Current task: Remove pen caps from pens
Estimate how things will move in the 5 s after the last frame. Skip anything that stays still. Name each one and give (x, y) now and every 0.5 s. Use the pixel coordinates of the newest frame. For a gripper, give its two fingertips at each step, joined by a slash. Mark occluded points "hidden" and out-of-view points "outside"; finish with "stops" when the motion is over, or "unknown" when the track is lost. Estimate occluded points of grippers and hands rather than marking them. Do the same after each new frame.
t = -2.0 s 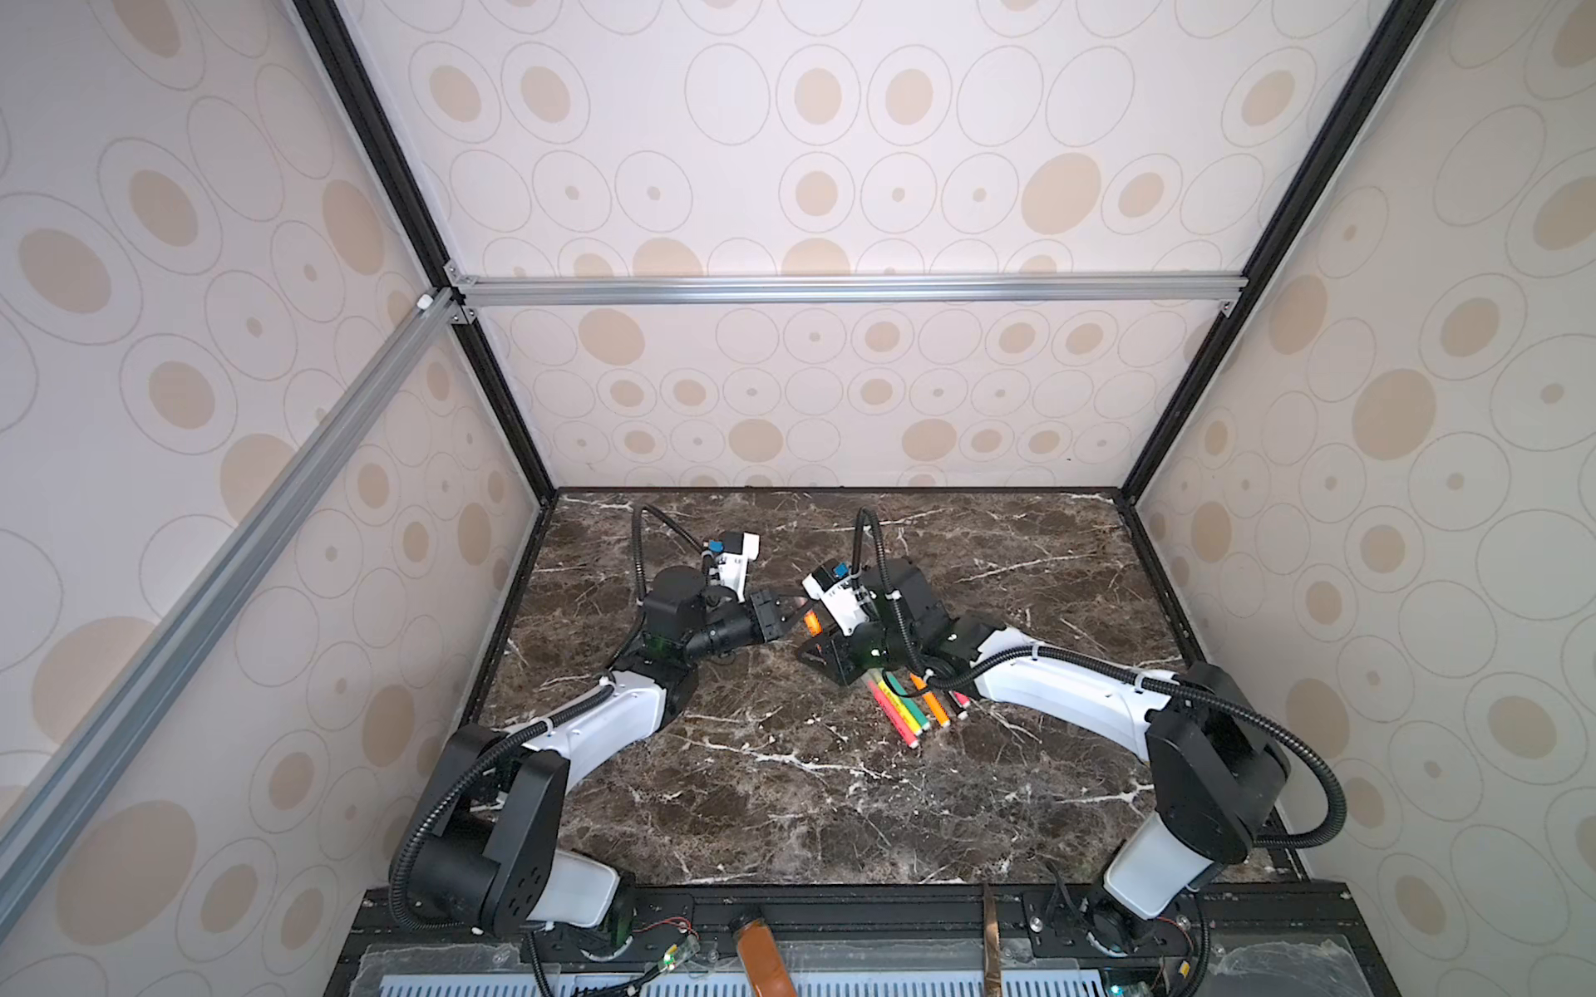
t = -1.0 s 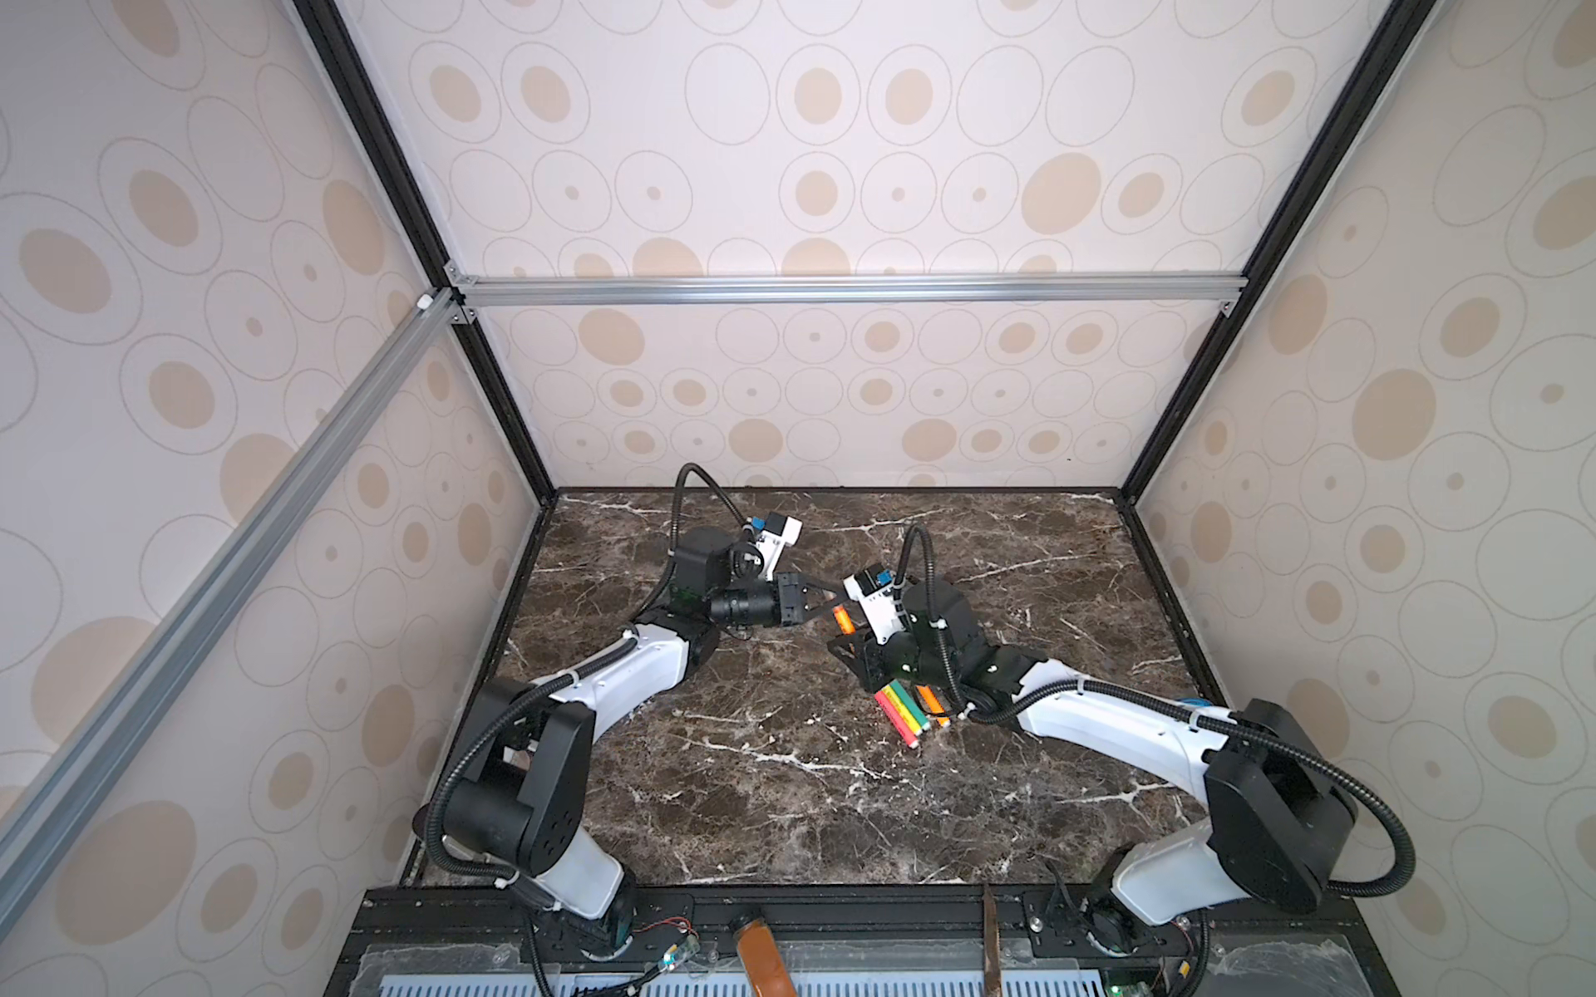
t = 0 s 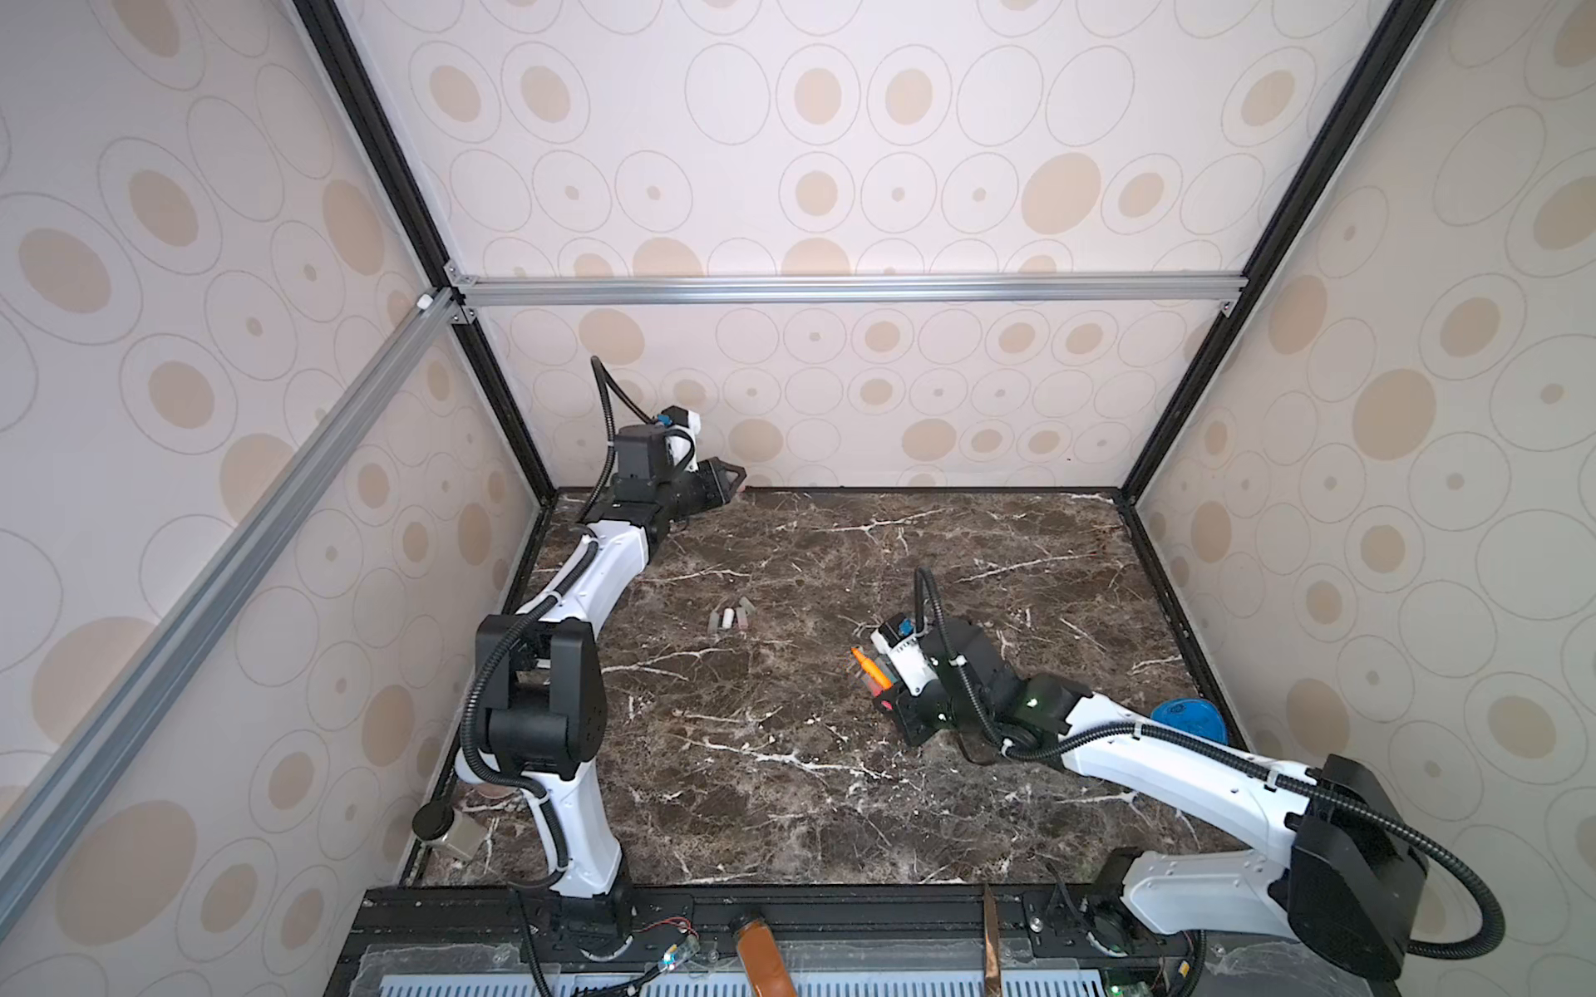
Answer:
orange pen: (883, 683) (904, 655) (910, 656) (910, 656) (910, 656) (910, 656) (910, 658) (908, 669) (908, 672) (909, 679) (915, 689)
translucent orange cap: (741, 474) hidden hidden hidden hidden hidden (701, 633) stops
robot's left gripper: (732, 473)/(738, 471) (687, 586)/(695, 585) (690, 613)/(697, 612) (695, 618)/(702, 617) (695, 621)/(703, 621) (697, 625)/(707, 624) (695, 623)/(711, 622) (686, 596)/(702, 594) (680, 564)/(697, 563) stops
robot's right gripper: (875, 698)/(881, 694) (896, 666)/(902, 664) (899, 665)/(906, 662) (899, 665)/(906, 662) (899, 667)/(906, 664) (899, 667)/(906, 665) (899, 669)/(905, 666) (900, 676)/(906, 673) (899, 672)/(906, 669) (903, 675)/(910, 673) (903, 684)/(910, 681)

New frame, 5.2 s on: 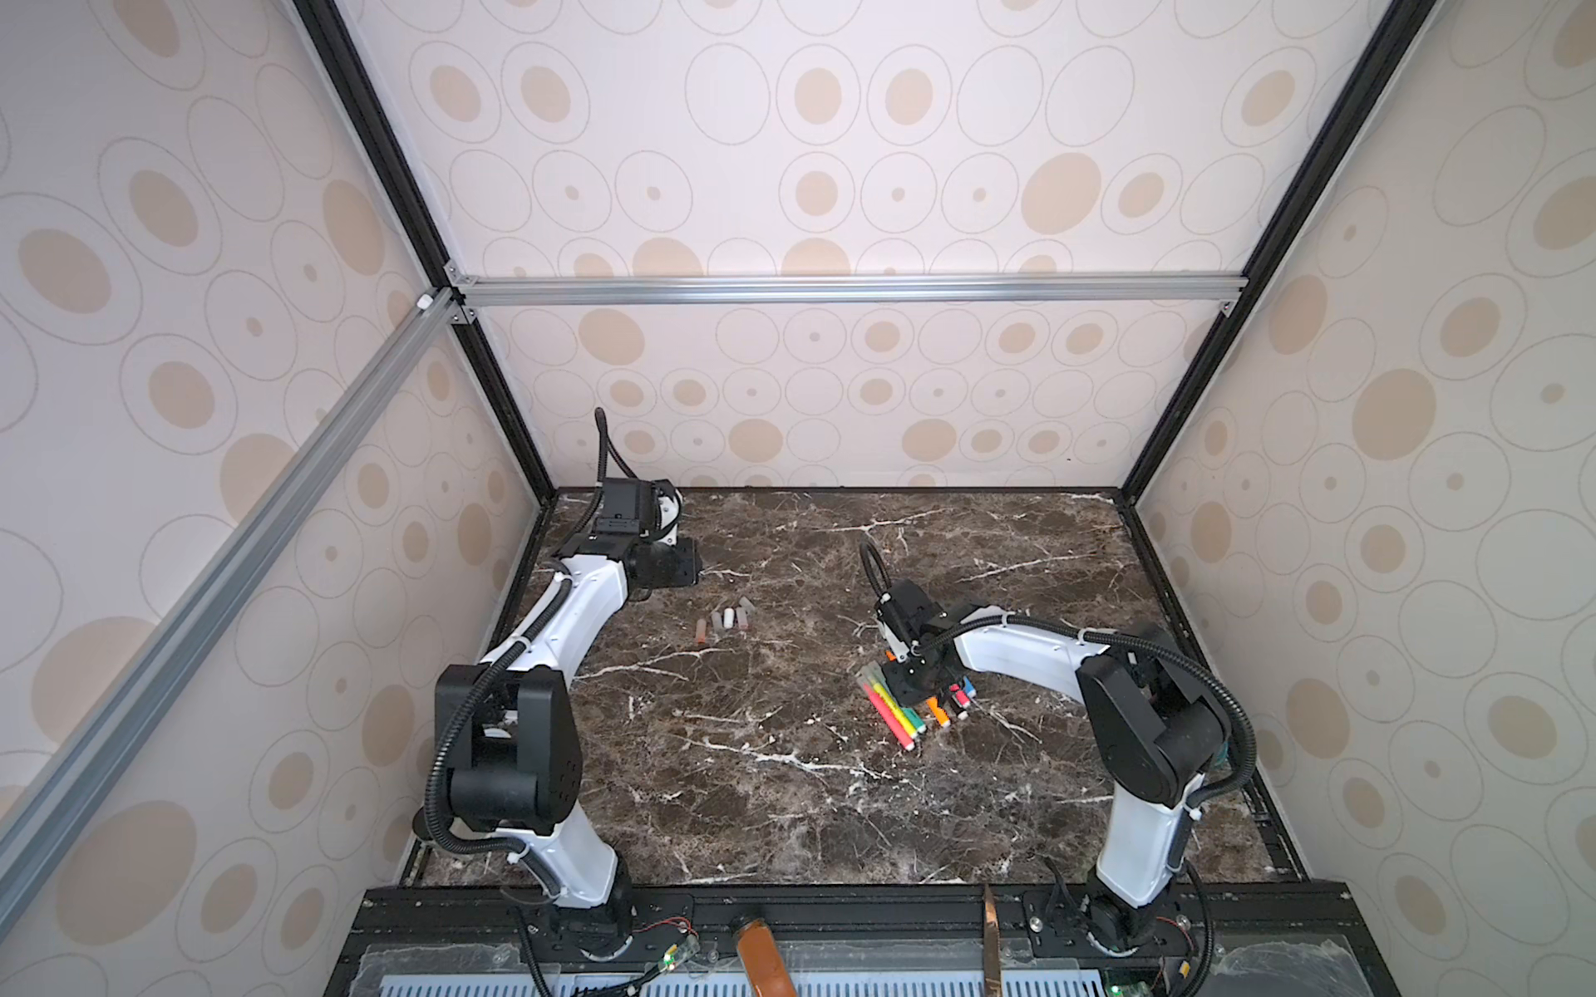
pink pen: (885, 713) (878, 718) (870, 723) (870, 723) (870, 723) (870, 723) (869, 723) (861, 717) (844, 689) (840, 674) (838, 668)
translucent pink cap: (863, 683) (855, 688) (848, 693) (848, 693) (848, 693) (848, 693) (846, 693) (839, 686) (821, 657) (816, 640) (818, 638)
robot's left gripper: (683, 565)/(699, 564) (686, 568)/(701, 567) (687, 568)/(702, 567) (690, 568)/(706, 567) (676, 560)/(716, 558) (662, 580)/(716, 569) (666, 595)/(716, 583) (677, 595)/(718, 586) (752, 626)/(778, 624) (798, 627)/(817, 627) (811, 629)/(824, 629)
robot's right gripper: (904, 688)/(913, 684) (907, 693)/(917, 689) (917, 698)/(923, 696) (925, 703)/(936, 698) (918, 698)/(935, 691) (864, 731)/(885, 718) (860, 736)/(879, 725) (864, 731)/(869, 728) (844, 689)/(849, 686) (837, 678)/(842, 675) (832, 670)/(837, 666)

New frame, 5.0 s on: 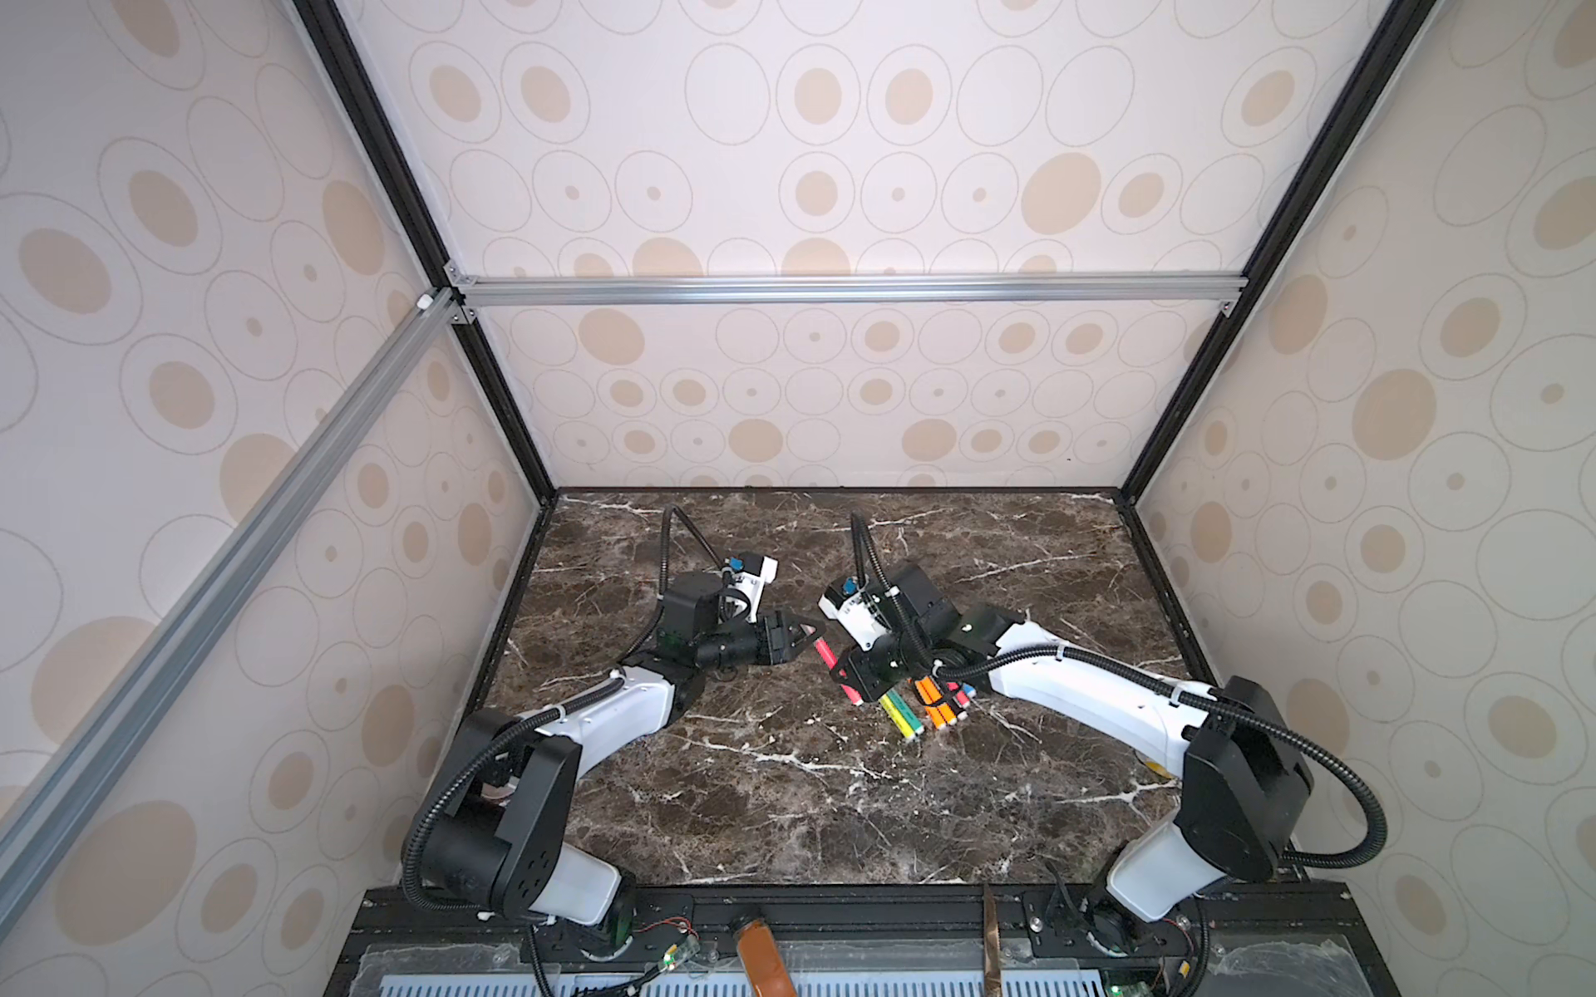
pink pen: (838, 668) (839, 664) (843, 660) (844, 658) (852, 684) (866, 711) (888, 697) (908, 675) (908, 687) stops
translucent pink cap: (818, 638) (819, 631) (824, 626) (824, 623) (800, 581) (769, 532) (723, 506) hidden hidden hidden hidden
robot's left gripper: (811, 629)/(825, 629) (825, 621)/(830, 621) (831, 616)/(835, 616) (830, 613)/(834, 613) (826, 611)/(830, 610) (753, 507)/(759, 506) (706, 512)/(713, 511) (671, 554)/(679, 553) stops
robot's right gripper: (832, 670)/(837, 667) (832, 665)/(837, 662) (828, 671)/(839, 661) (825, 657)/(830, 653) (831, 663)/(836, 659) (859, 737)/(863, 732) (883, 695)/(889, 691) (898, 679)/(904, 676) (903, 689)/(909, 686) stops

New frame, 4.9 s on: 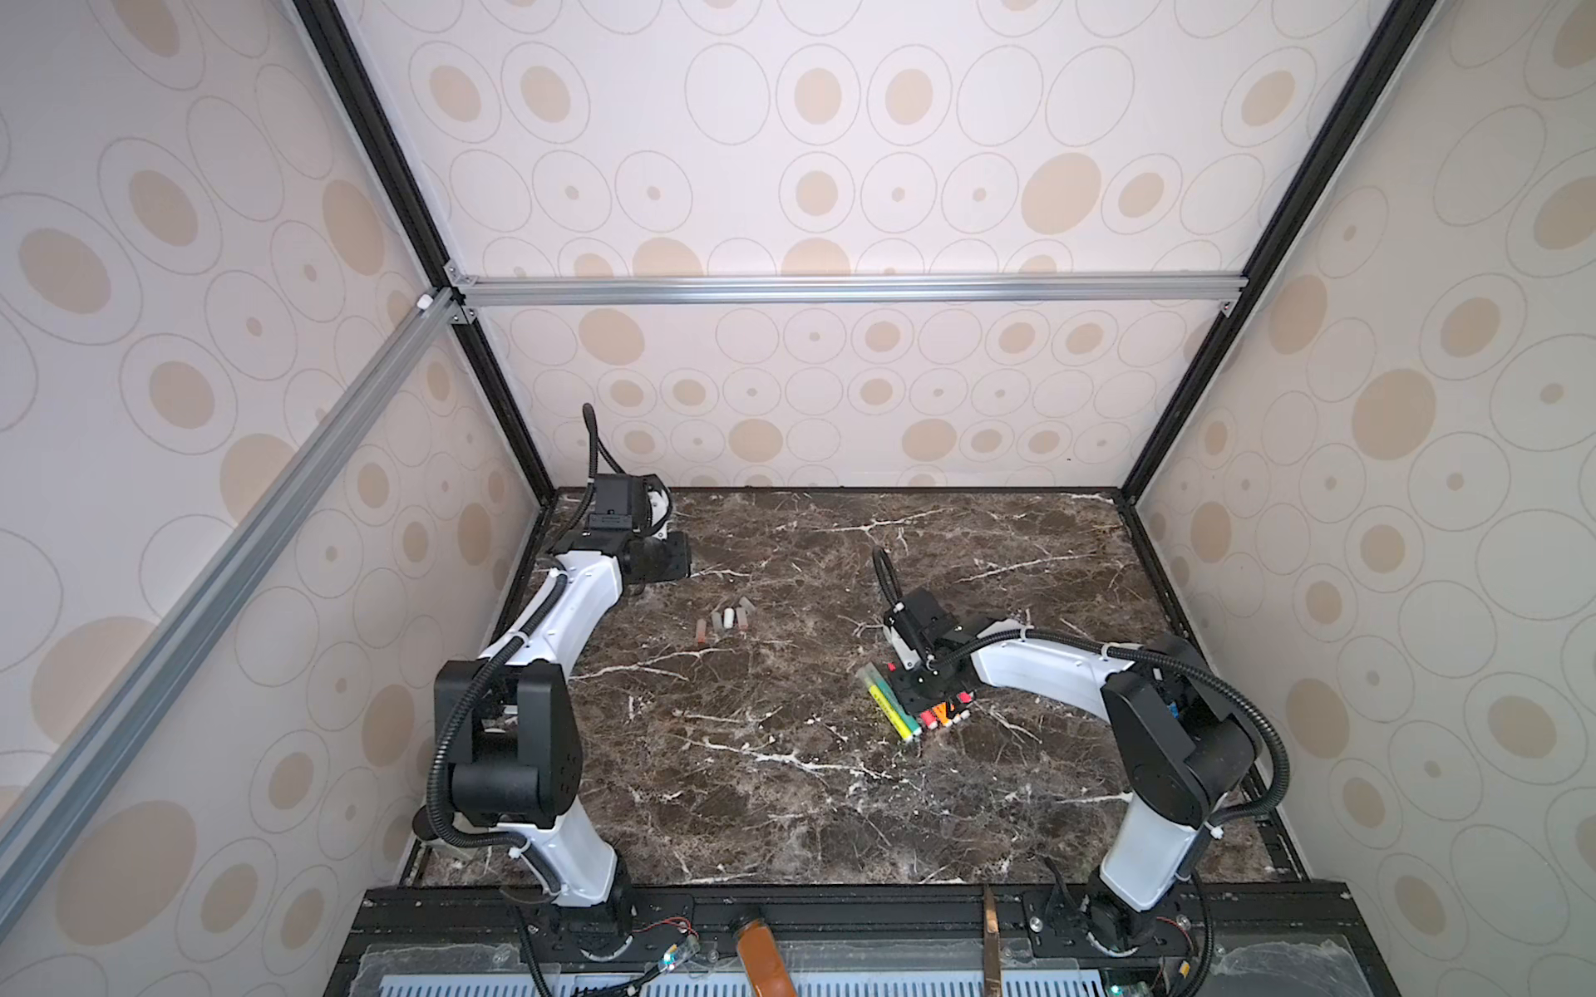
robot's left gripper: (676, 559)/(683, 558) (670, 581)/(678, 580) (674, 628)/(682, 627) (684, 642)/(692, 641) (686, 636)/(695, 635) (682, 636)/(695, 634) (686, 635)/(693, 634) (688, 627)/(695, 627) (683, 613)/(698, 611) (661, 553)/(687, 550) (649, 581)/(704, 565)
robot's right gripper: (905, 693)/(917, 688) (904, 677)/(919, 671) (901, 661)/(916, 655) (903, 668)/(917, 662) (904, 672)/(917, 667) (903, 672)/(916, 667) (902, 673)/(916, 668) (901, 677)/(915, 671) (891, 681)/(908, 673) (873, 692)/(889, 684) (875, 709)/(889, 701)

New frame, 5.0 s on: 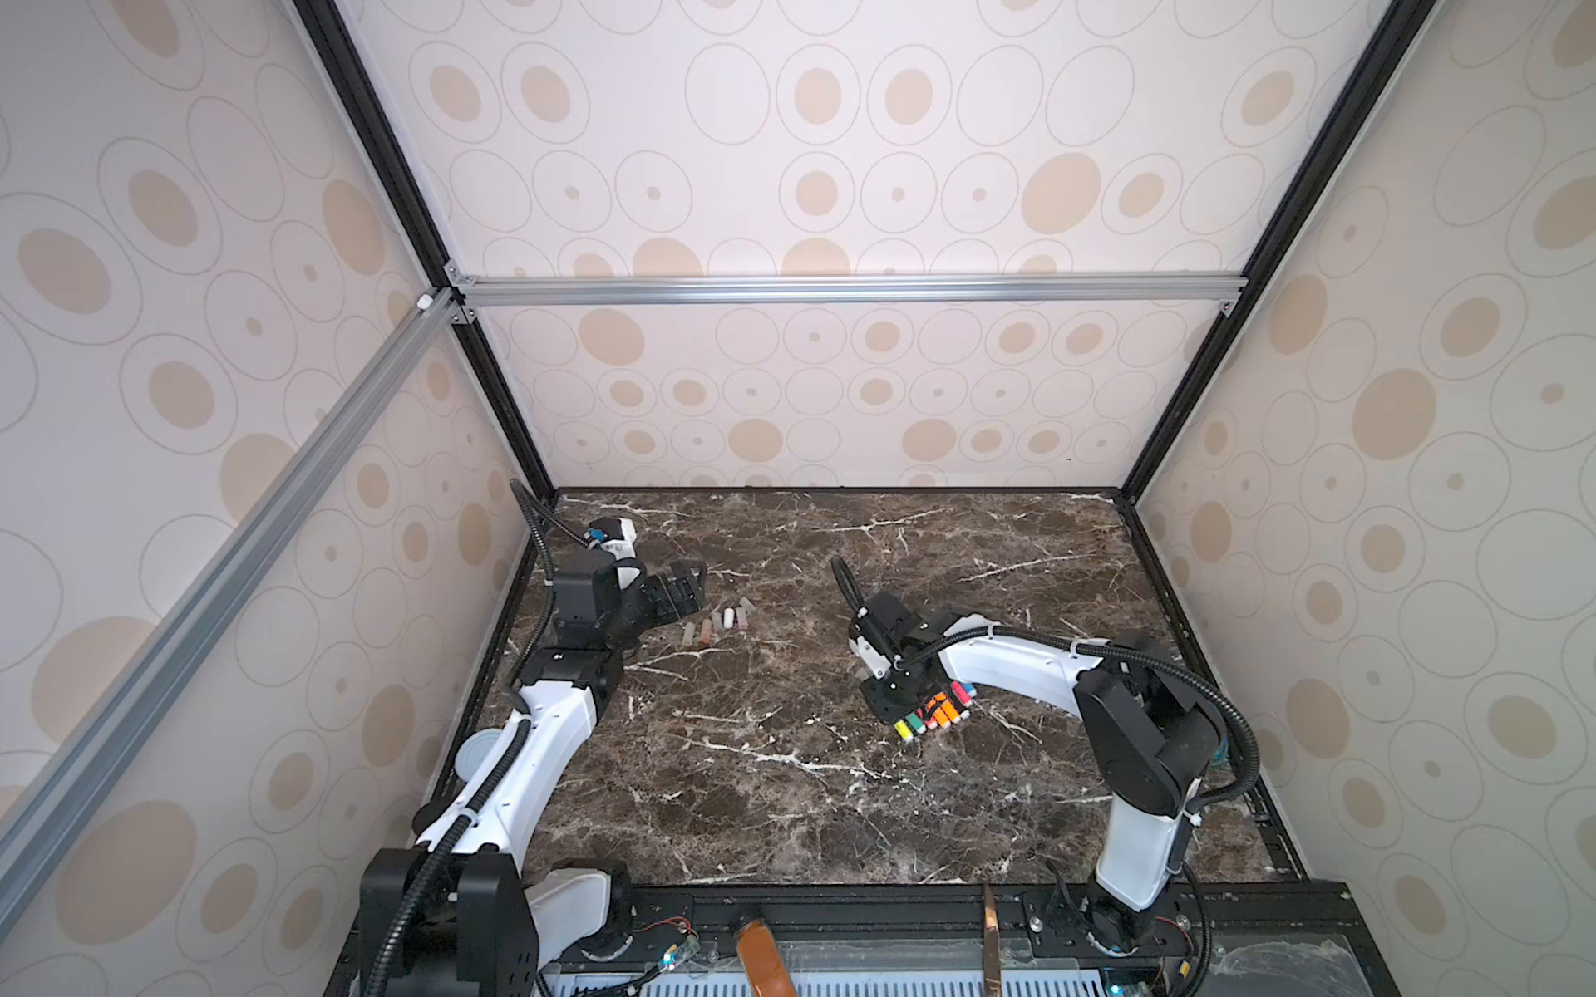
yellow pen: (885, 703) (871, 698) (845, 673) (835, 658) (835, 655) (835, 653) (836, 650) (843, 649) (854, 646) (868, 703) (916, 635)
translucent yellow cap: (863, 673) (849, 668) (823, 641) (813, 623) (815, 622) (815, 619) (818, 615) (822, 612) (830, 606) (746, 511) hidden
robot's left gripper: (649, 581)/(704, 565) (655, 562)/(701, 550) (705, 614)/(739, 607) (766, 628)/(792, 626) (796, 612)/(815, 610) (813, 610)/(822, 610) (823, 606)/(827, 606) (830, 606)/(834, 605) (829, 601)/(833, 600) (750, 501)/(755, 500) (680, 516)/(687, 515)
robot's right gripper: (875, 709)/(889, 701) (873, 711)/(878, 708) (842, 677)/(847, 674) (830, 659)/(834, 655) (828, 656)/(832, 653) (827, 651)/(832, 648) (828, 646)/(833, 643) (822, 648)/(829, 643) (825, 649)/(830, 645) (848, 711)/(854, 706) (894, 646)/(901, 643)

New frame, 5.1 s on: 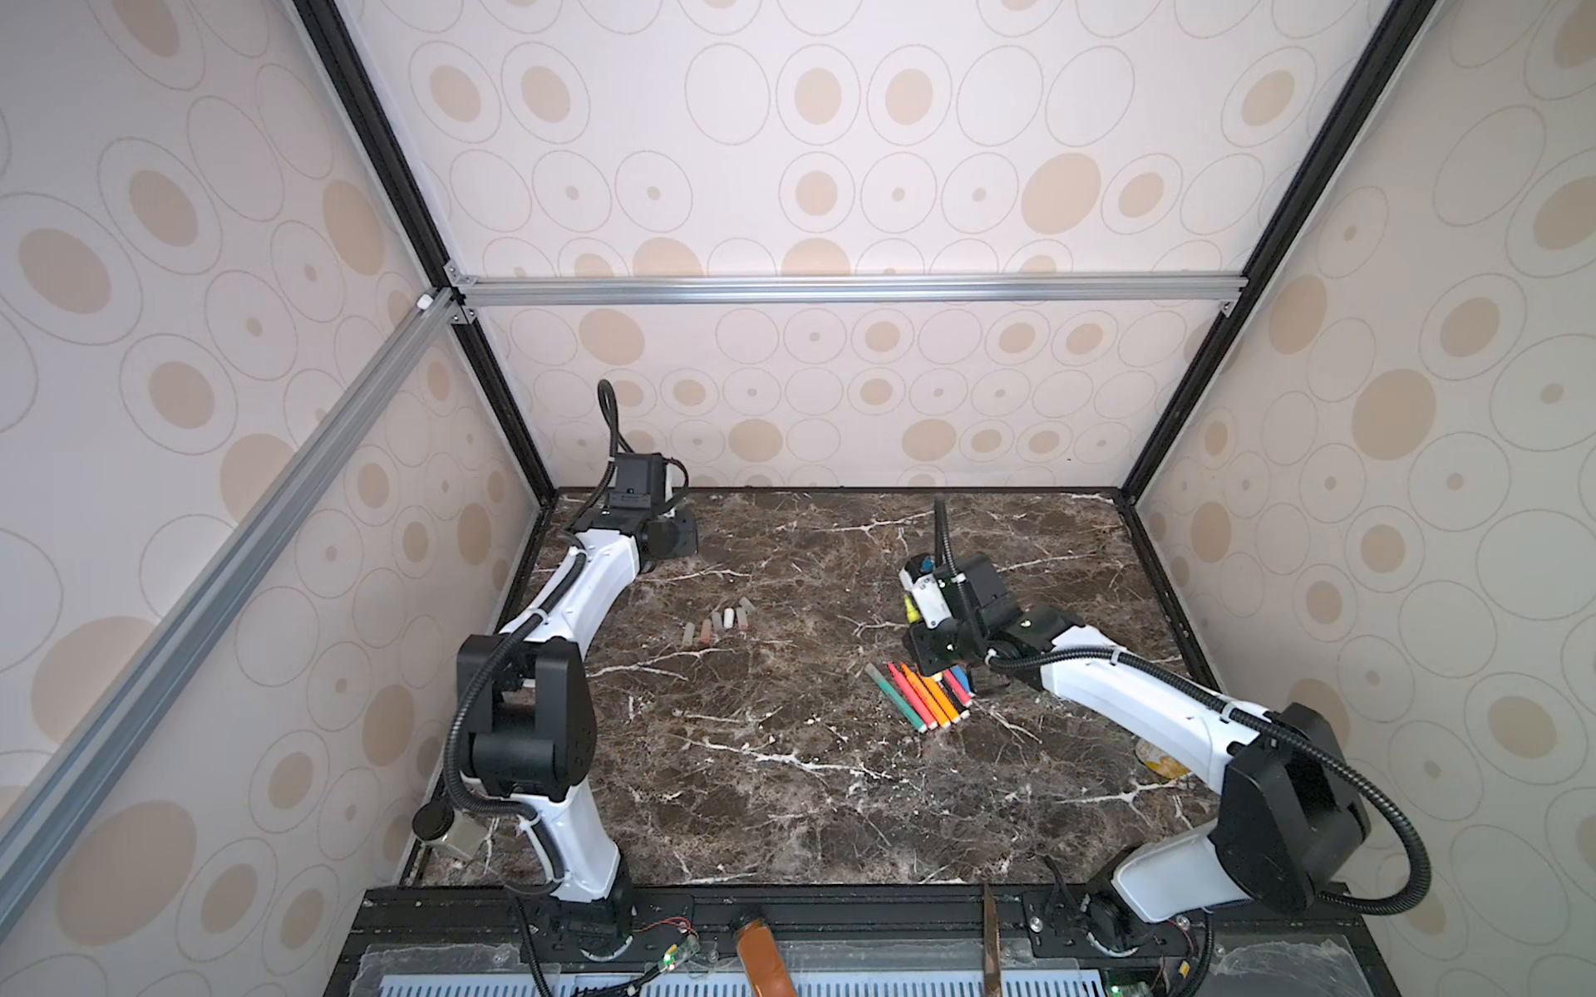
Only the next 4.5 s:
yellow pen: (923, 626) (962, 634) (958, 638) (964, 630) (945, 649) (920, 675) (920, 688) (917, 688) (902, 692) (889, 690)
robot's left gripper: (672, 536)/(680, 536) (655, 616)/(662, 615) (672, 629)/(679, 628) (675, 630)/(686, 629) (670, 629)/(684, 628) (652, 571)/(668, 570) (662, 555)/(680, 553) stops
robot's right gripper: (907, 638)/(913, 635) (951, 632)/(958, 631) (949, 637)/(956, 635) (961, 622)/(968, 620) (926, 648)/(932, 646) (907, 676)/(913, 673) (901, 690)/(907, 687) (896, 688)/(902, 685) (887, 695)/(892, 692) (868, 706)/(873, 703)

